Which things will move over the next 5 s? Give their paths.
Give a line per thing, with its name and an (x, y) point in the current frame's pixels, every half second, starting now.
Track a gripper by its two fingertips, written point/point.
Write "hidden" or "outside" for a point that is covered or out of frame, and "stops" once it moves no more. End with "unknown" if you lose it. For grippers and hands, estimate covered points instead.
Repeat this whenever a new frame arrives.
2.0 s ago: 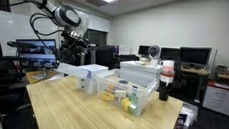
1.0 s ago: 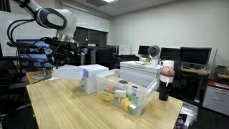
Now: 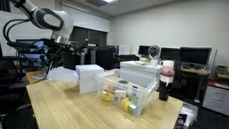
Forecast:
translucent plastic drawer: (63, 75) (64, 76) (66, 77) (67, 75) (69, 73) (70, 73) (71, 73) (72, 73) (74, 74) (76, 74) (77, 74)
gripper: (49, 73)/(48, 73) (49, 77)/(48, 77) (52, 78)/(51, 78) (52, 76)/(52, 76) (54, 75)/(53, 74) (54, 74)/(54, 74) (57, 74)/(56, 74) (58, 75)/(57, 75) (61, 76)/(60, 76) (63, 77)/(63, 77) (67, 78)/(66, 78)

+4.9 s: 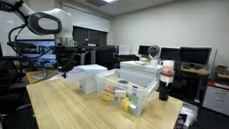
gripper: (66, 78)/(65, 78) (70, 78)/(69, 78) (72, 78)/(70, 78) (77, 75)/(67, 78) (81, 63)/(67, 64) (95, 58)/(82, 58) (115, 69)/(103, 67) (128, 81)/(117, 77) (131, 91)/(123, 85) (129, 97)/(124, 90) (124, 96)/(121, 89)

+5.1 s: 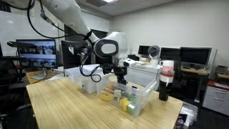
beige toy block: (119, 94) (118, 94) (118, 90) (116, 80) (108, 71) (100, 64) (88, 63) (79, 63) (73, 64) (72, 65) (70, 66)
gripper: (123, 96)/(120, 89) (119, 96)/(118, 93) (117, 94)/(117, 91) (119, 81)/(118, 79) (115, 71)/(113, 69) (101, 64)/(99, 63) (89, 64)/(87, 62) (80, 63)/(77, 61) (73, 66)/(70, 64) (71, 68)/(68, 66) (71, 69)/(69, 66)

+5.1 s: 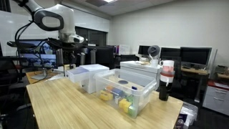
beige toy block: (70, 67) (72, 67) (73, 72) stops
orange and green block stack: (109, 89) (109, 89) (109, 89) (109, 89) (109, 89) (109, 89) (109, 89) (109, 89) (109, 89) (112, 88) (113, 75)
gripper: (71, 69)/(69, 66) (73, 69)/(71, 67) (75, 70)/(72, 67) (77, 69)/(71, 64) (92, 61)/(86, 57) (111, 64)/(104, 60) (117, 77)/(108, 73) (118, 83)/(108, 79) (118, 87)/(110, 85) (117, 87)/(113, 86) (117, 73)/(113, 73)

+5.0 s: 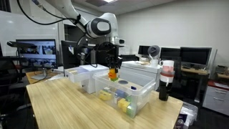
orange and green block stack: (113, 75) (114, 72) (118, 81) (119, 91) (117, 92) (116, 93) (118, 95) (120, 97) (120, 96) (119, 89) (117, 72)
blue toy block: (121, 94) (121, 94) (121, 94) (120, 94) (119, 94) (117, 94) (115, 93) stops
gripper: (117, 73)/(113, 73) (115, 68)/(112, 67) (122, 76)/(119, 78) (126, 88)/(122, 88) (118, 89)/(116, 88) (118, 90)/(116, 88) (125, 94)/(123, 93) (124, 95)/(121, 92) (123, 93)/(120, 92) (122, 87)/(120, 85) (120, 69)/(117, 68)

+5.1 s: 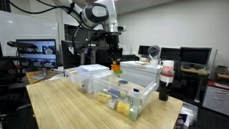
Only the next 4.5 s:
orange and green block stack: (116, 68) (104, 62) (91, 61) (82, 62) (75, 63) (73, 65) (72, 68) (75, 71) stops
gripper: (118, 65)/(115, 65) (107, 59)/(104, 58) (93, 60)/(90, 58) (83, 59)/(80, 56) (76, 62)/(74, 59) (73, 65)/(71, 61) (75, 68)/(73, 64) (78, 70)/(75, 63) (80, 71)/(75, 61) (77, 70)/(73, 64)

